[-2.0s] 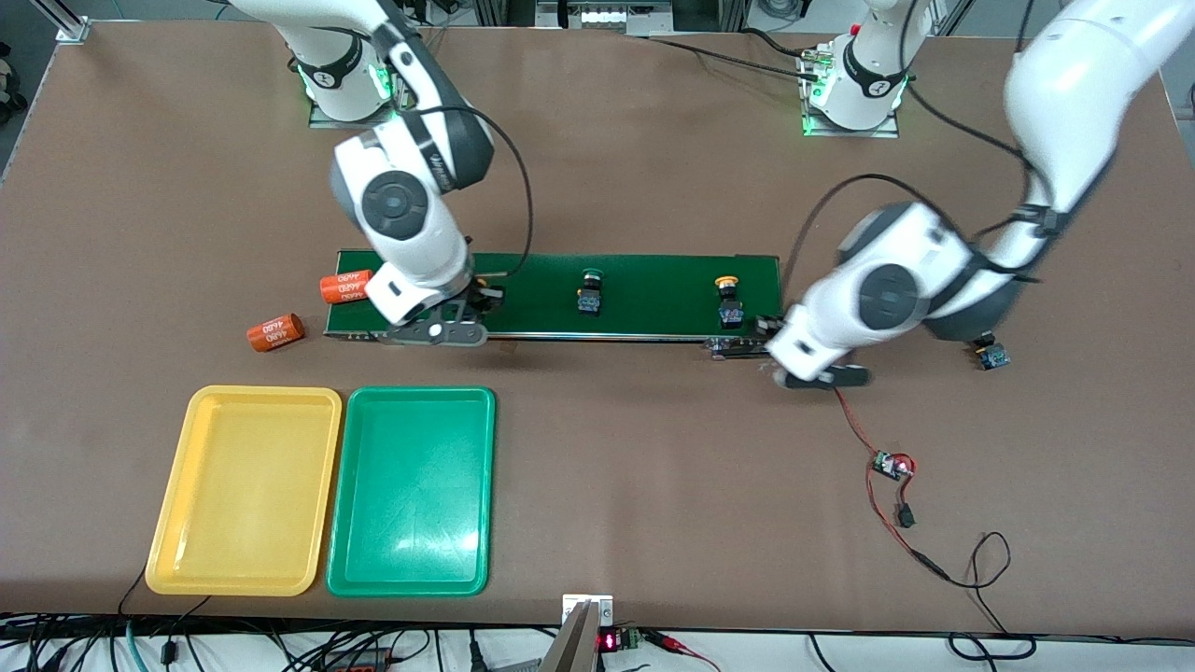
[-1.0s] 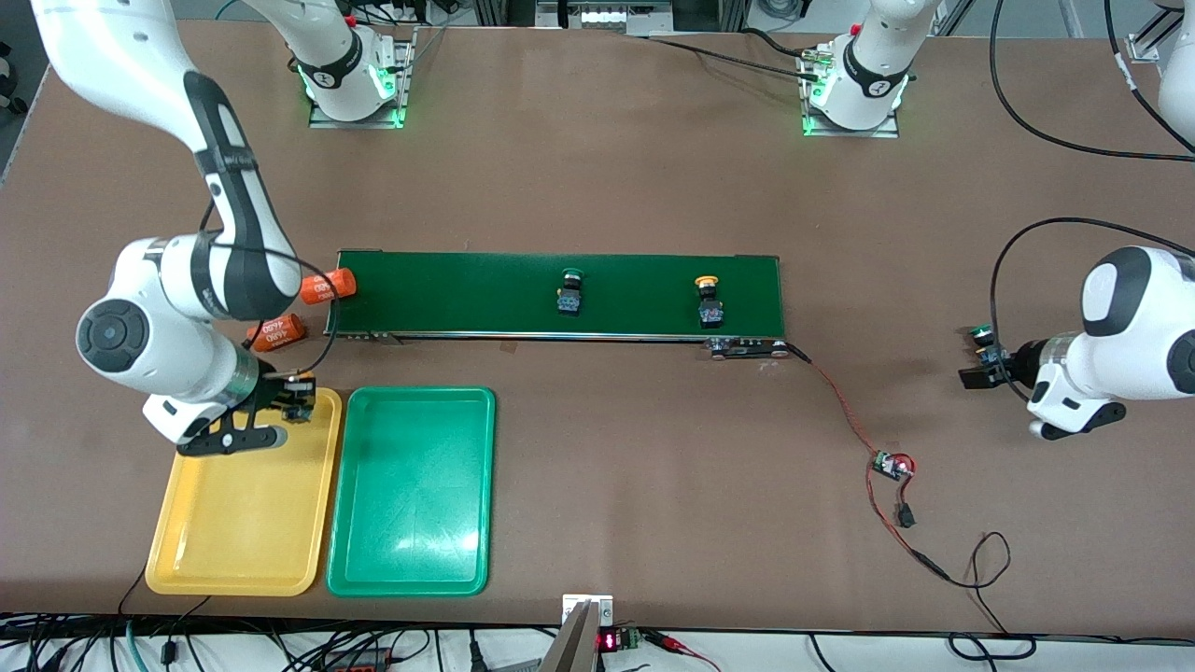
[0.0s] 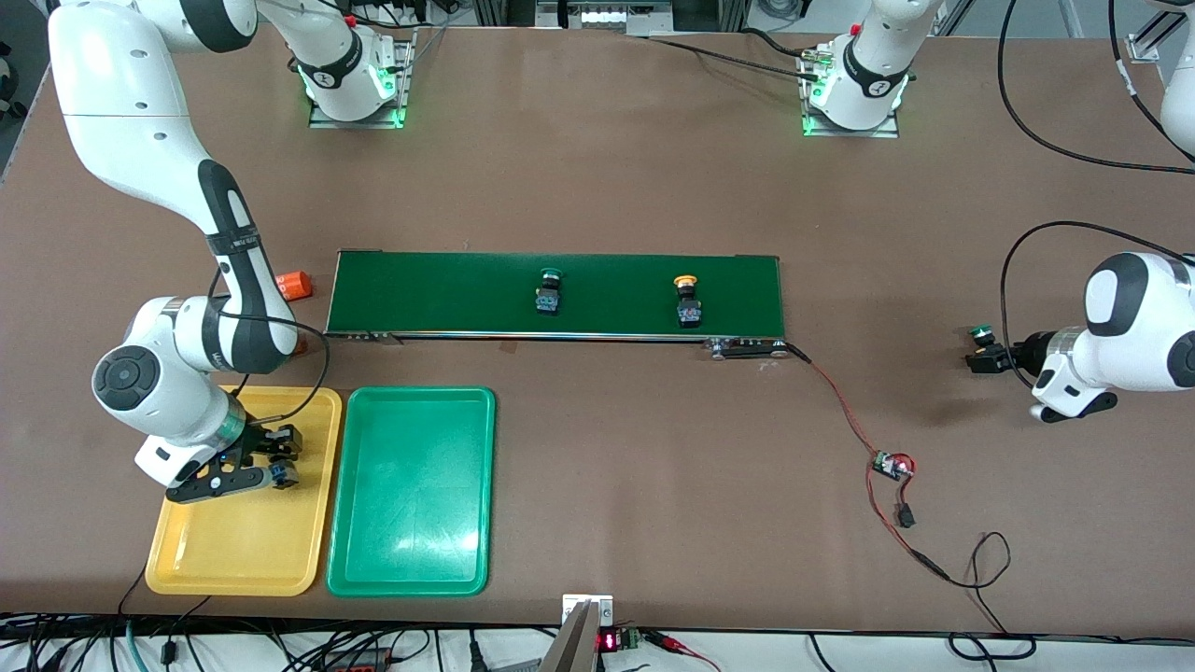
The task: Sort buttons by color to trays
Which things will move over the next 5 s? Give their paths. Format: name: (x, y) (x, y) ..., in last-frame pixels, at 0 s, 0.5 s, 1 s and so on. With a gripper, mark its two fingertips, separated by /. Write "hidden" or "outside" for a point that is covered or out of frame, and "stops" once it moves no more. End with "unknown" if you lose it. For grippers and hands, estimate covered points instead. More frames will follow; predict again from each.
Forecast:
green push button: (549, 293) (538, 293) (527, 292) (516, 291) (505, 292) (493, 293) (482, 293) (474, 293) (466, 302) (441, 363) (425, 425)
yellow push button: (687, 301) (676, 301) (666, 301) (656, 301) (645, 301) (633, 301) (622, 301) (612, 301) (601, 301) (591, 301) (580, 299)
green push button: (986, 347) (986, 347) (986, 347) (986, 347) (956, 346) (907, 344) (809, 320) (753, 300) (716, 292) stops
robot's left gripper: (970, 360)/(1015, 349) (970, 362)/(1015, 352) (971, 360)/(1009, 351) (978, 358)/(998, 353) (962, 365)/(982, 362) (895, 353)/(917, 355) (794, 327)/(815, 333) (750, 307)/(773, 310) (719, 294)/(741, 295) (718, 301)/(740, 302) (706, 310)/(747, 312)
robot's right gripper: (251, 463)/(291, 455) (280, 424)/(334, 416) (320, 339)/(376, 333) (388, 255)/(441, 253) (419, 251)/(471, 254) (434, 272)/(487, 275) (452, 286)/(502, 288) (467, 304)/(497, 305) (455, 321)/(477, 322) (421, 379)/(446, 377) (410, 453)/(432, 450)

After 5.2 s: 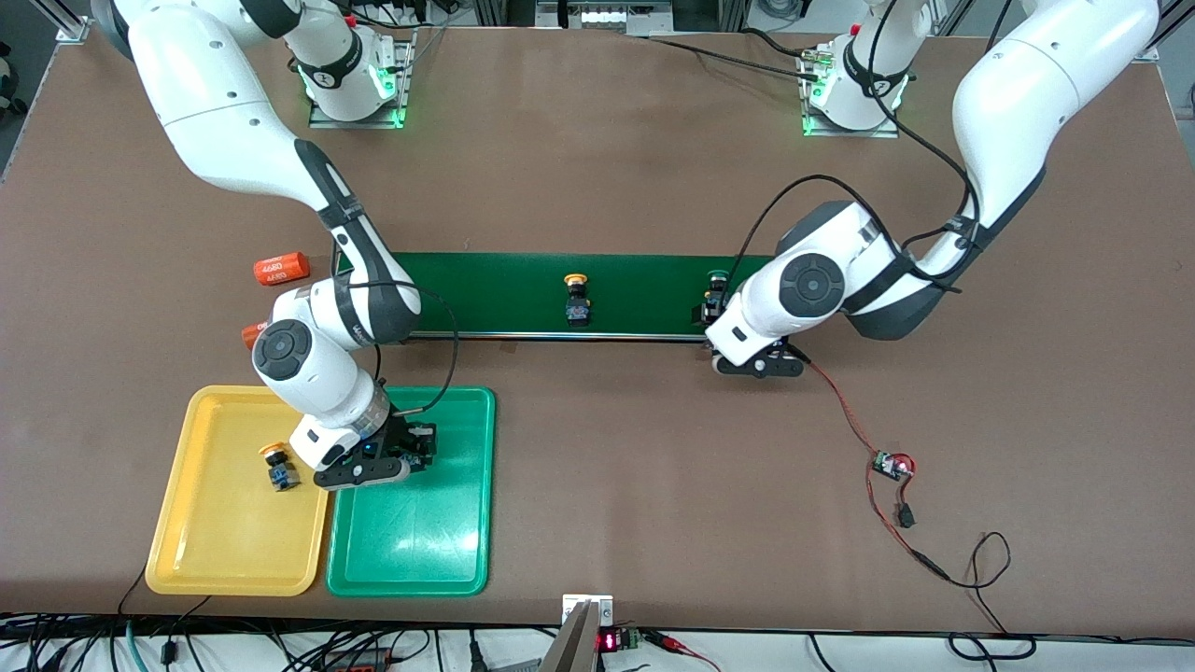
yellow push button: (577, 299) (565, 299) (555, 299) (545, 299) (533, 299) (522, 299) (510, 299) (500, 299) (488, 299) (478, 299) (468, 299)
green push button: (715, 295) (707, 293) (695, 293) (686, 293) (673, 293) (662, 293) (652, 293) (641, 293) (629, 293) (618, 293) (607, 293)
robot's left gripper: (706, 321)/(756, 323) (756, 374)/(809, 374) (817, 405)/(872, 398) (822, 402)/(882, 396) (871, 376)/(937, 366) (1020, 354)/(1096, 342) (1086, 287)/(1164, 282) (1041, 263)/(1118, 260) (1060, 250)/(1139, 246) stops
robot's right gripper: (405, 463)/(427, 460) (397, 467)/(434, 461) (383, 449)/(434, 442) (341, 376)/(398, 368) (313, 293)/(374, 285) (336, 267)/(395, 263) (388, 268)/(443, 265) (407, 264)/(461, 262) (420, 280)/(472, 277) (431, 296)/(481, 293) (441, 310)/(489, 307)

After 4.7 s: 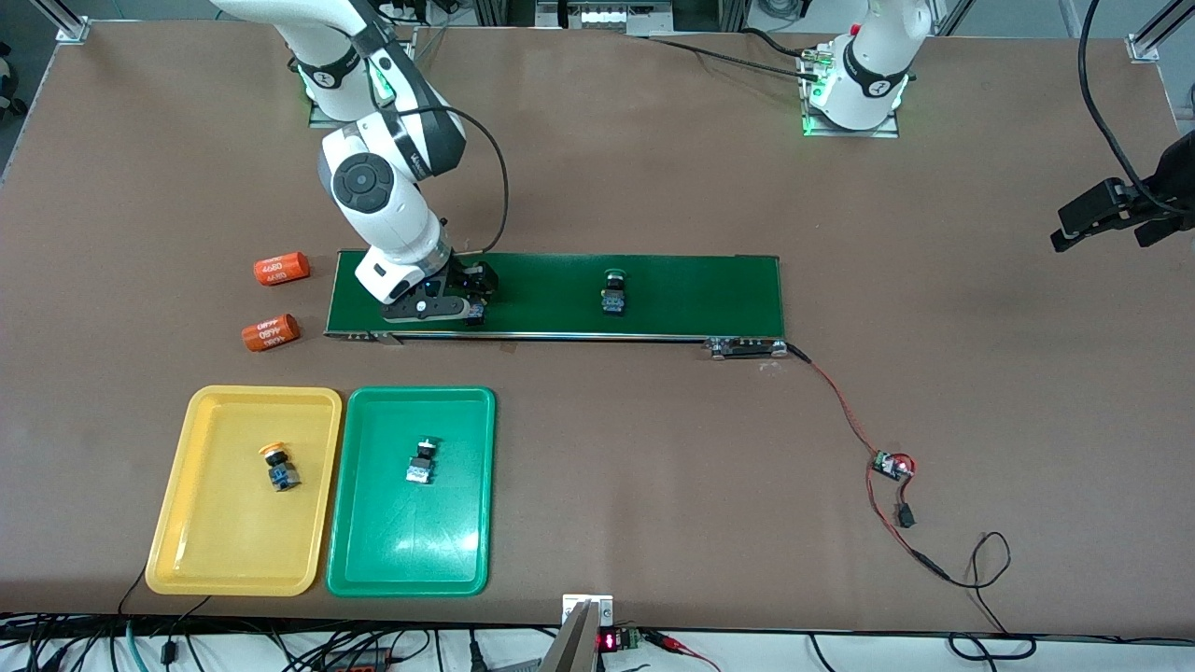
yellow push button: (474, 299) (465, 299) (429, 307) (345, 333) (276, 399) (291, 435) (298, 443) stops
green push button: (614, 293) (602, 293) (590, 293) (579, 293) (567, 293) (556, 293) (546, 291) (535, 291) (524, 291) (514, 291) (503, 291)
robot's right gripper: (434, 300)/(484, 298) (442, 312)/(487, 309) (436, 323)/(457, 322) (323, 361)/(348, 356) (268, 428)/(291, 422) (277, 460)/(301, 453) (266, 458)/(316, 444) (266, 412)/(318, 401) (288, 336)/(347, 331) (317, 293)/(377, 288) (368, 264)/(423, 262)

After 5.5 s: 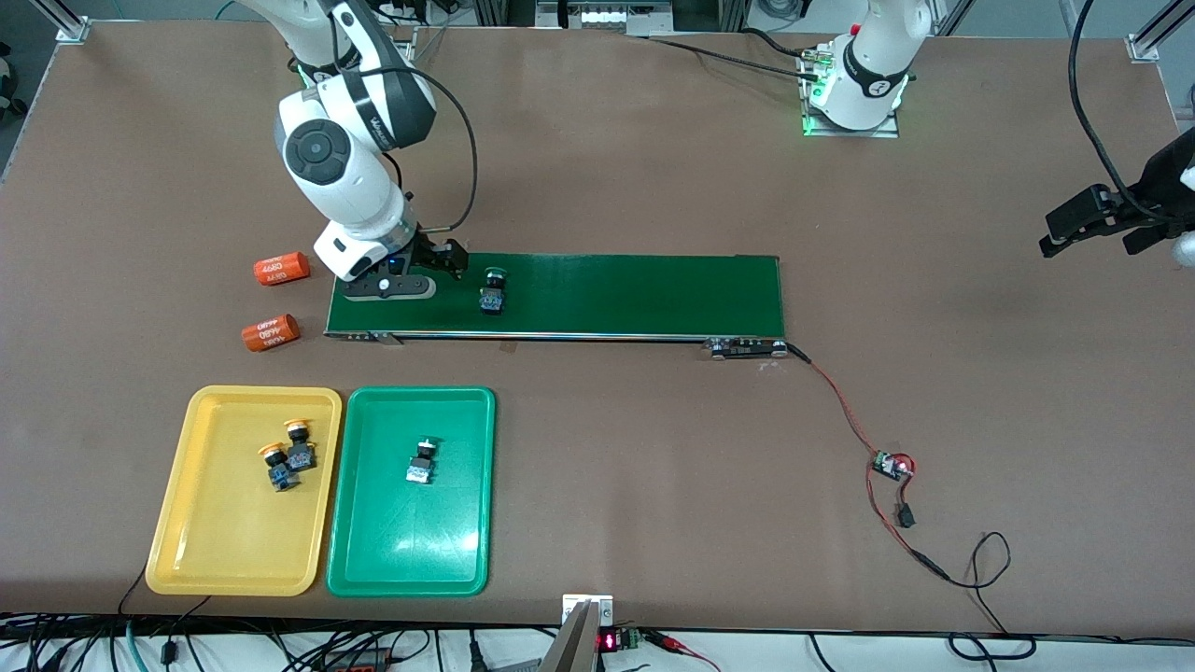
green push button: (493, 291) (481, 291) (471, 291) (459, 291) (448, 292) (436, 295) (419, 326) (448, 404) (453, 428) (456, 449) (457, 459)
robot's right gripper: (401, 278)/(454, 276) (414, 289)/(464, 288) (411, 290)/(461, 293) (415, 289)/(464, 292) (411, 293)/(459, 295) (420, 307)/(442, 308) (387, 351)/(413, 350) (424, 435)/(448, 430) (423, 461)/(448, 455) (393, 455)/(447, 443) (287, 369)/(352, 359)

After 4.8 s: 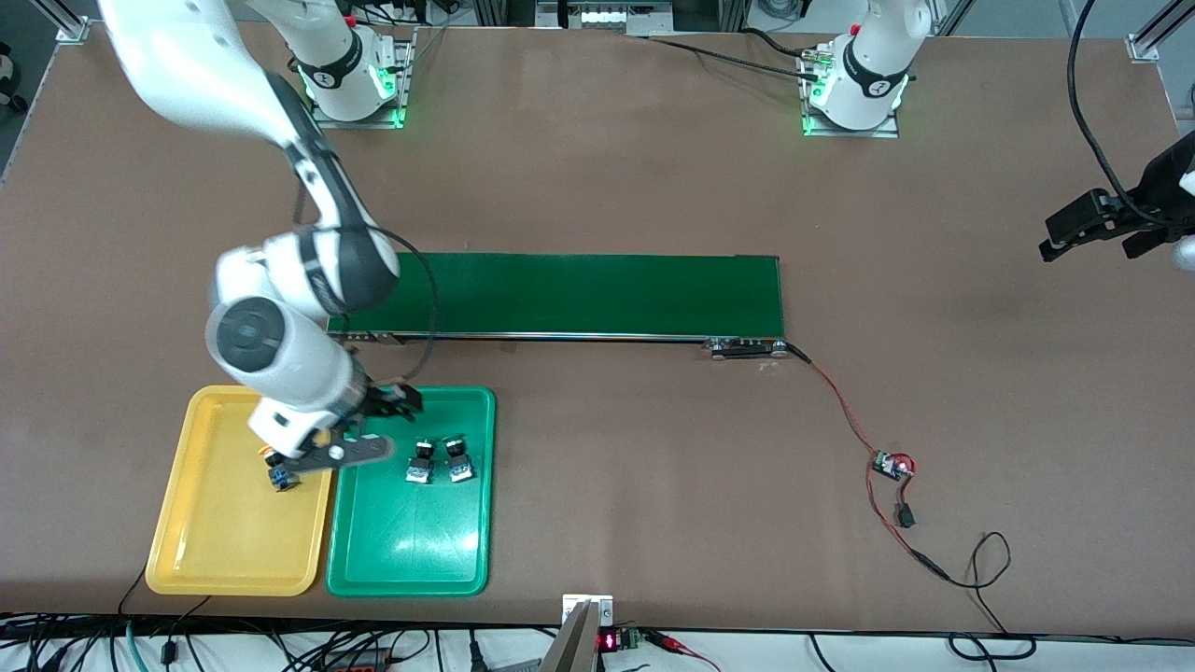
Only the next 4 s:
robot's right gripper: (346, 423)/(405, 413) (237, 309)/(307, 299) (161, 216)/(237, 211) (148, 228)/(219, 228) (134, 229)/(204, 228) (134, 230)/(205, 228) (135, 232)/(205, 230) (143, 236)/(213, 233) (149, 236)/(218, 232)

